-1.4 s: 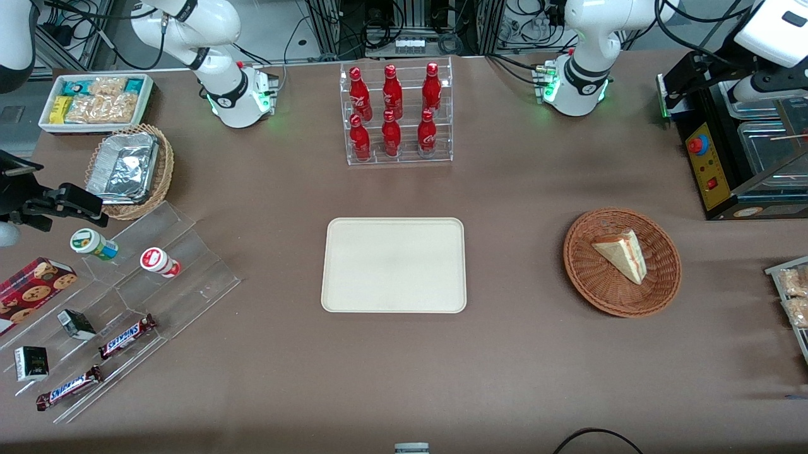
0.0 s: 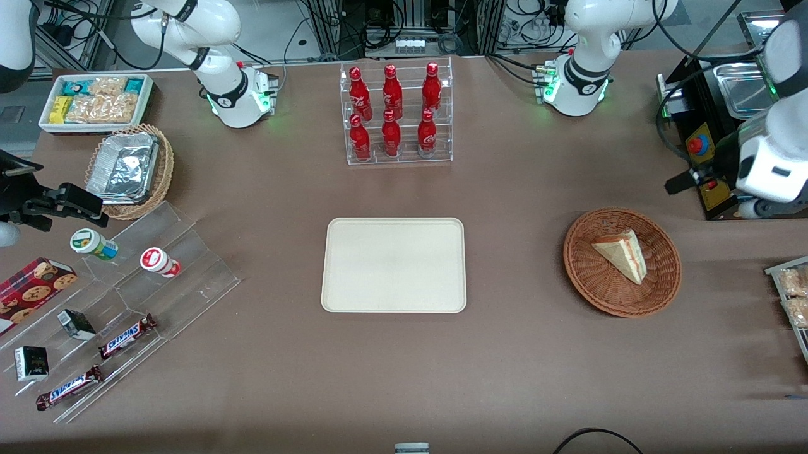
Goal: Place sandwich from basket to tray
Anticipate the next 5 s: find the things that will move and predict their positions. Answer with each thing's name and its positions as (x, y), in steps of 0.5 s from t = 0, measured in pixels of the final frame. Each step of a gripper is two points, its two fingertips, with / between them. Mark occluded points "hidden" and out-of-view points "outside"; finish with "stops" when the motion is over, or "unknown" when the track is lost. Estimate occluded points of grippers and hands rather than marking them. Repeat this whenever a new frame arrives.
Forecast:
triangular sandwich: (622, 255) (622, 255) (622, 255) (622, 255) (622, 255) (623, 255) (627, 254) (632, 245) (610, 233) (566, 228) (518, 229)
gripper: (669, 190)/(711, 171) (651, 228)/(681, 206) (631, 245)/(656, 222) (623, 251)/(646, 229) (616, 251)/(639, 229) (612, 249)/(632, 231) (621, 245)/(627, 239) (631, 230)/(639, 224) (609, 217)/(619, 210) (559, 205)/(570, 201) (510, 205)/(522, 202)

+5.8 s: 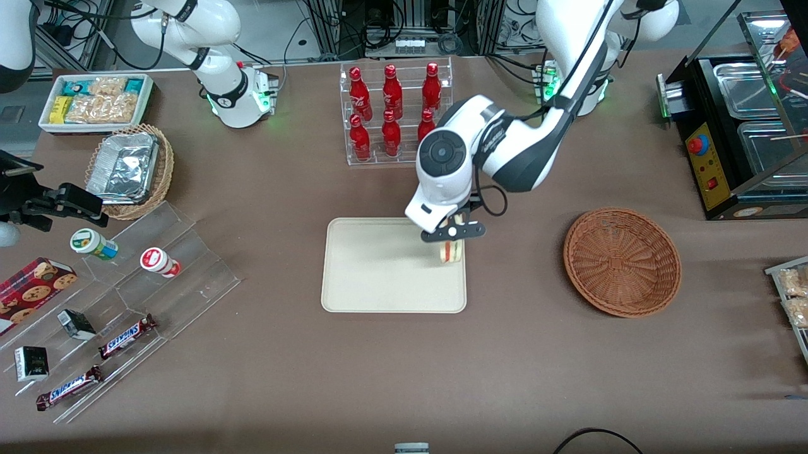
triangular sandwich: (449, 236) (433, 252) (431, 263) (429, 266) stops
gripper: (446, 215)/(457, 214) (429, 232)/(439, 231) (427, 247)/(437, 246) (426, 249)/(436, 248) (420, 252)/(432, 251) (411, 253)/(442, 249) (413, 240)/(449, 235) (435, 206)/(474, 192) (486, 193)/(527, 171) (552, 168)/(597, 144) (617, 135)/(667, 117)

